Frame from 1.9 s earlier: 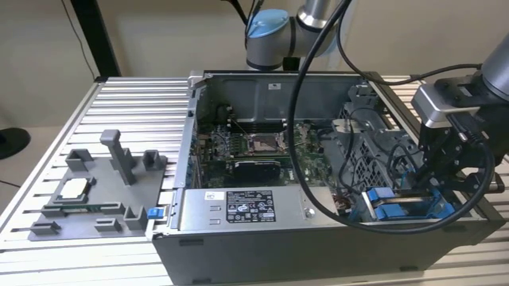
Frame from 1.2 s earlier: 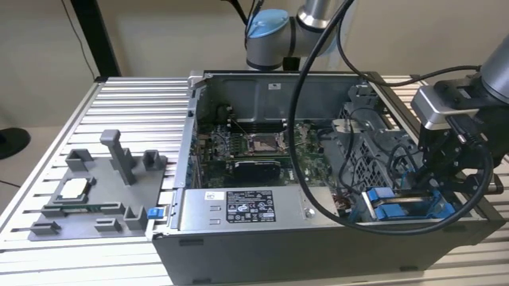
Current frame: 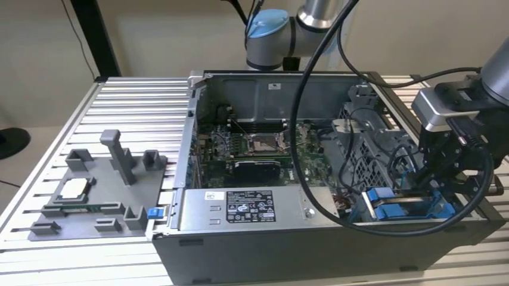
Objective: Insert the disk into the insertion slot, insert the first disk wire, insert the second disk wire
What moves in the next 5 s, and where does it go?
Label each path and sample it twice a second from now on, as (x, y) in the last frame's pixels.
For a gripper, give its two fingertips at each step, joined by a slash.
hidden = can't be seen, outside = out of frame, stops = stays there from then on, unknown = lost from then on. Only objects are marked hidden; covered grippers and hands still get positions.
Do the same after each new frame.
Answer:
gripper: (423, 182)/(423, 182) (422, 182)/(422, 182) (423, 182)/(423, 182) (423, 183)/(423, 183) (422, 184)/(422, 184) (421, 184)/(421, 184) (420, 186)/(420, 186) (420, 186)/(420, 186) (420, 186)/(420, 186) (424, 180)/(424, 180) (431, 171)/(431, 171)

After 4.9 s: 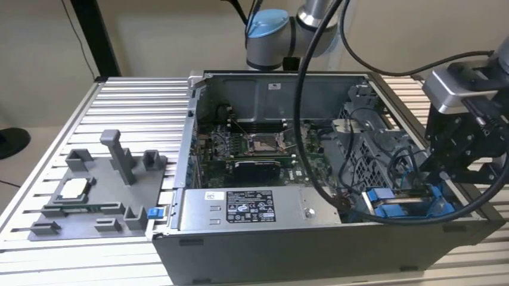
gripper: (430, 173)/(430, 173) (432, 169)/(432, 169) (432, 169)/(432, 169) (434, 169)/(434, 169) (438, 169)/(438, 169) stops

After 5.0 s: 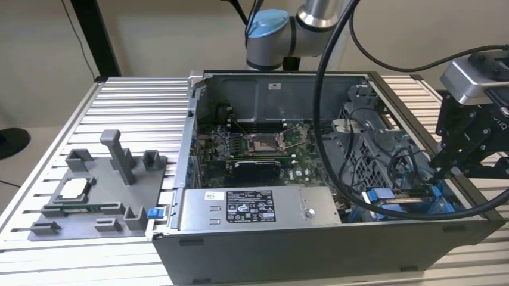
gripper: (439, 169)/(439, 169) (439, 169)/(439, 169) (440, 169)/(440, 169) (441, 169)/(441, 169) (445, 169)/(445, 169) (448, 169)/(448, 169) (449, 169)/(449, 169) (440, 140)/(474, 191) (441, 141)/(474, 191) (442, 142)/(475, 193) (445, 146)/(478, 198)

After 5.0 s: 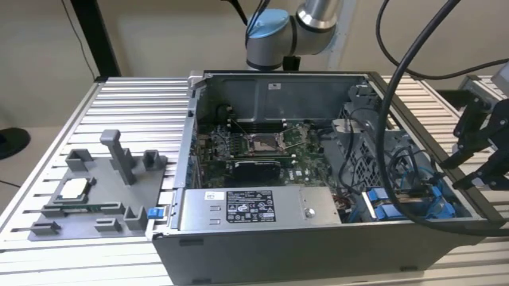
gripper: (445, 146)/(478, 198) (443, 140)/(472, 192) (444, 142)/(473, 196) (443, 145)/(471, 199) (442, 146)/(470, 200) (442, 146)/(470, 200) (442, 147)/(469, 200) (440, 146)/(467, 200) (438, 142)/(462, 195) (437, 139)/(458, 192) (438, 165)/(438, 165)

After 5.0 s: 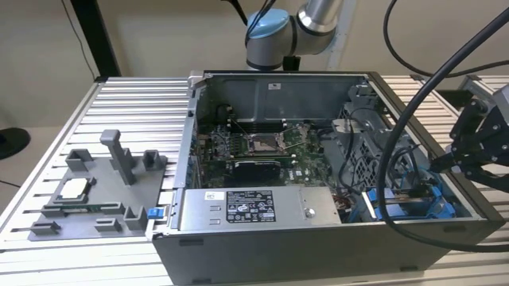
blue disk data cable: (422, 168) (422, 167) (420, 165) (418, 163) (415, 165) (411, 168) (408, 170) (406, 173) stops
gripper: (438, 165)/(438, 165) (438, 164)/(438, 164) (437, 161)/(437, 161) (433, 157)/(433, 157) (423, 157)/(423, 157) (413, 160)/(413, 160) (409, 169)/(409, 169) (415, 174)/(415, 174) (419, 176)/(419, 176) (415, 178)/(415, 178) (414, 180)/(414, 180)

